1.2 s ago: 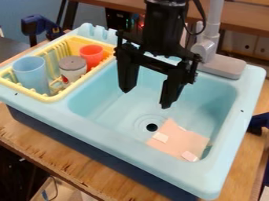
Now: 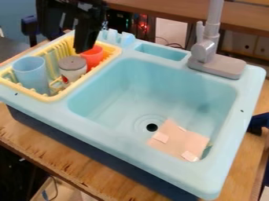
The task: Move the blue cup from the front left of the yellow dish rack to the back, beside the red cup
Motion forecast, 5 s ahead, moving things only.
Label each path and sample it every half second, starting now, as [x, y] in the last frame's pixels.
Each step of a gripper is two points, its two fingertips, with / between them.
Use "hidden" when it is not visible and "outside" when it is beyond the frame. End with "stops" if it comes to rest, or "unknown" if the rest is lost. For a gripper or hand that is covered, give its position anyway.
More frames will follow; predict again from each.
blue cup: [32, 76] [32, 76] [32, 77] [34, 77] [33, 77] [31, 70] [41, 27] [52, 34] [63, 41] [64, 43] [66, 45]
black robot gripper: [51, 40]/[83, 52] [35, 53]/[65, 67] [30, 61]/[56, 74] [33, 67]/[55, 82] [36, 74]/[50, 84] [34, 69]/[39, 71] [44, 21]/[49, 23] [57, 27]/[62, 29] [67, 34]/[72, 36] [63, 30]/[76, 33] [59, 26]/[79, 29]

